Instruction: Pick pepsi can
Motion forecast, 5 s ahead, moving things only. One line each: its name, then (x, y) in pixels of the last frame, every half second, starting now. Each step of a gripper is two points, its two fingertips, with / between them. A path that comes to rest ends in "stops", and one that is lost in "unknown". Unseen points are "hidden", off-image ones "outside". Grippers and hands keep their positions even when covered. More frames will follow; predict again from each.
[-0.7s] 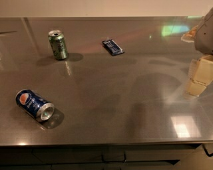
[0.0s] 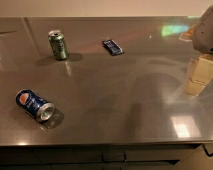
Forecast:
robot gripper: (189, 97)/(180, 38) (159, 109)/(152, 48) (124, 118)/(125, 58) (90, 124)/(103, 67) (65, 123)/(92, 72) (45, 128)/(79, 78) (30, 131)/(67, 82) (18, 132)/(57, 83) (12, 129)/(52, 81) (22, 122)/(49, 89) (31, 114)/(45, 96)

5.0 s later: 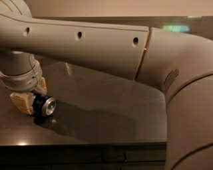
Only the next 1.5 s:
blue Pepsi can: (36, 103) (30, 93) (25, 84) (22, 77)
robot gripper: (31, 114)/(45, 96) (27, 104)/(40, 86) (23, 95)/(35, 76) (21, 89)/(32, 69)

